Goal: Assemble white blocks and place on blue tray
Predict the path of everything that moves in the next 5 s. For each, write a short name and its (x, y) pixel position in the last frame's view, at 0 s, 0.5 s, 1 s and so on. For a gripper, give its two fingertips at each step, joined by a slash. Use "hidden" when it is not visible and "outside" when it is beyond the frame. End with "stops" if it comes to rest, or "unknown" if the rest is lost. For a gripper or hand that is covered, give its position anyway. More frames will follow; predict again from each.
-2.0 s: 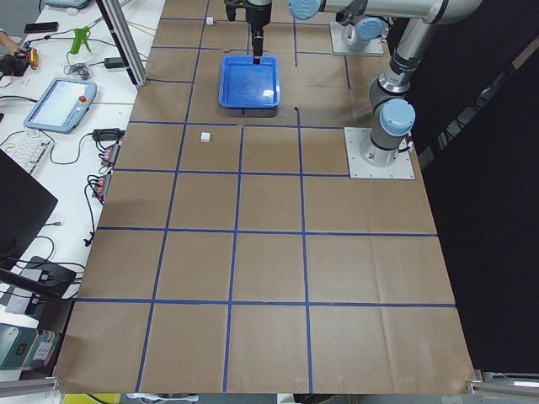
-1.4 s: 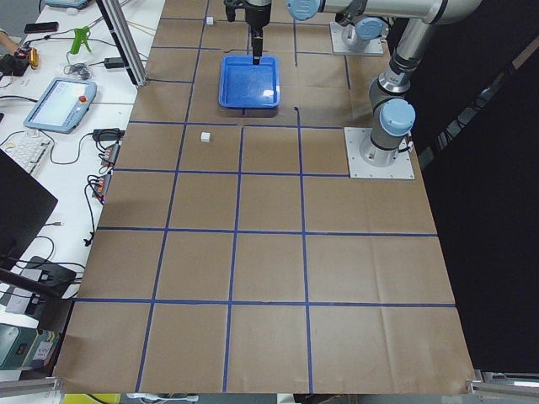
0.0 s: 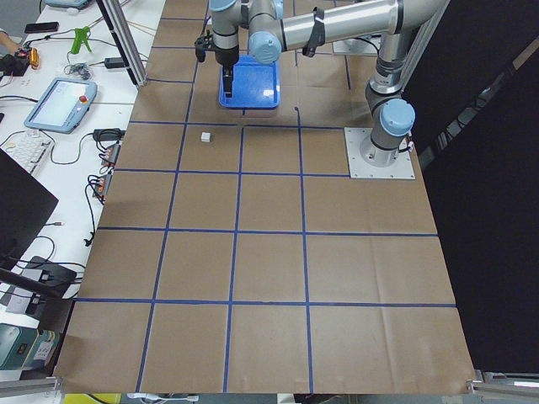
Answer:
small white block: (205, 136) (205, 136) (205, 136) (205, 136) (205, 136) (214, 121) (228, 95) (239, 84) (248, 85) (254, 86) (254, 88)
small white block: (210, 20) (210, 20) (210, 20) (210, 20) (210, 20) (210, 20) (210, 20) (209, 18) (208, 15) (210, 8) (213, 3)
right gripper: (228, 97)/(229, 85) (201, 131)/(203, 120) (200, 139)/(203, 128) (201, 141)/(204, 131) (203, 139)/(206, 132) (211, 124)/(215, 118) (225, 97)/(230, 93) (235, 85)/(243, 82) (244, 85)/(252, 84) (249, 86)/(258, 85) (249, 85)/(259, 84)
left gripper: outside outside outside outside (207, 13)/(226, 12) (206, 15)/(224, 14) (203, 18)/(221, 18) (203, 18)/(218, 18) (204, 14)/(214, 14) (207, 7)/(215, 7) (213, 4)/(222, 4)

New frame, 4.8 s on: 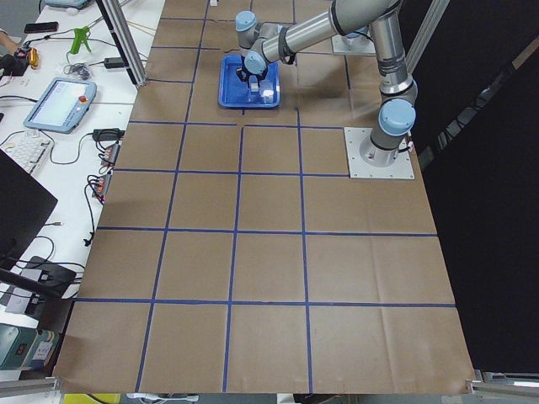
small white block: (213, 3) hidden hidden hidden hidden (242, 49) (246, 69) (249, 79) (251, 80) stops
right gripper: (250, 88)/(259, 87) (247, 82)/(260, 81) (244, 76)/(262, 75) (243, 68)/(266, 67) (249, 56)/(273, 53) (253, 50)/(275, 44) (252, 60)/(260, 51) (249, 65)/(251, 55) (244, 66)/(245, 56) stops
left gripper: (209, 2)/(217, 2) (218, 7)/(227, 7) (228, 12)/(236, 12) (235, 20)/(244, 20) (236, 33)/(244, 33) (238, 48)/(246, 48) (242, 67)/(251, 67) (245, 77)/(254, 77) stops

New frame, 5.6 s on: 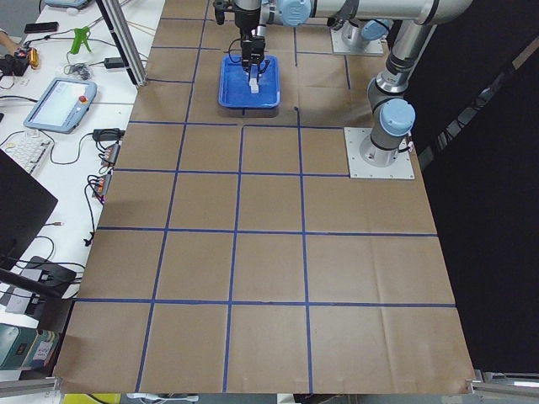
left gripper: (248, 80)/(258, 80) (249, 81)/(258, 81) (250, 81)/(258, 81) (250, 82)/(259, 82) (249, 82)/(259, 82) (245, 75)/(260, 77) (240, 63)/(260, 66) (236, 43)/(257, 45) outside outside outside

